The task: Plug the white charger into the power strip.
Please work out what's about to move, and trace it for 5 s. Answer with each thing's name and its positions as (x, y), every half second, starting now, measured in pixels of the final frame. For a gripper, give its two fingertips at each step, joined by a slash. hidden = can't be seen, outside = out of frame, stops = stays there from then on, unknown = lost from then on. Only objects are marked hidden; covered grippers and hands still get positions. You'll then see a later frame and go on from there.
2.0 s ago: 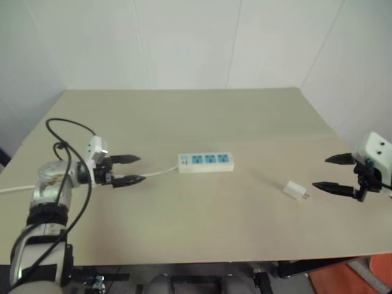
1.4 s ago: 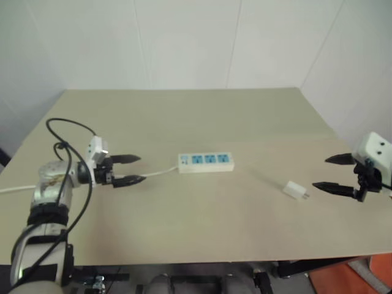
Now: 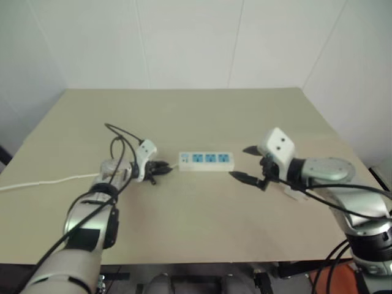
white power strip with blue sockets: (206, 162) (203, 160) (203, 182) (203, 182) (203, 182) (203, 182) (204, 182) (205, 184) (209, 194) stops
left gripper: (170, 164)/(173, 169) (168, 170)/(171, 174) (167, 195)/(170, 198) (157, 178)/(163, 200) (170, 164)/(176, 184) (179, 171)/(186, 192) (183, 174)/(190, 194) (185, 176)/(190, 196) (189, 181)/(192, 203) stops
right gripper: (243, 151)/(228, 172) (237, 153)/(223, 174) (232, 159)/(219, 180) (233, 160)/(220, 180) (238, 155)/(224, 177) (244, 154)/(229, 175) (259, 152)/(243, 172) (284, 152)/(270, 172) (294, 167)/(285, 186) (292, 176)/(284, 191) (285, 176)/(279, 185)

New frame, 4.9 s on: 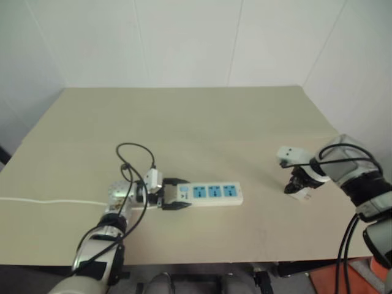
white power strip with blue sockets: (209, 194) (207, 195) (204, 195) (203, 195) (202, 195) (202, 196) (202, 197) (203, 198) (202, 199) stops
white charger: (298, 192) (272, 155) (230, 155) (199, 175) (192, 180) (191, 183) (193, 184) (194, 186) (192, 187) stops
left gripper: (189, 182)/(192, 204) (187, 182)/(189, 204) (185, 184)/(187, 205) (184, 183)/(186, 205) (183, 183)/(185, 205) (182, 184)/(184, 205) (182, 185)/(185, 206) (183, 186)/(186, 208) stops
right gripper: (290, 183)/(284, 192) (266, 146)/(260, 157) (228, 144)/(222, 153) (197, 163)/(194, 173) (189, 169)/(186, 179) (189, 172)/(185, 182) (190, 174)/(187, 184) (191, 176)/(189, 187) (188, 178)/(187, 189) (188, 179)/(186, 190) (199, 176)/(199, 197)

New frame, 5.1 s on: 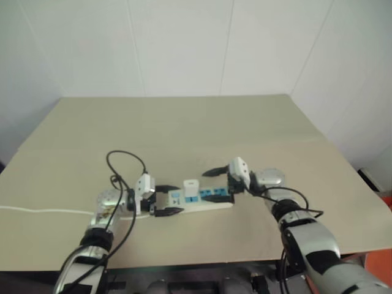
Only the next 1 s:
left gripper: (180, 188)/(184, 209) (171, 177)/(174, 203) (130, 178)/(131, 206)
right gripper: (202, 175)/(202, 198) (228, 160)/(227, 184) (293, 152)/(294, 180)

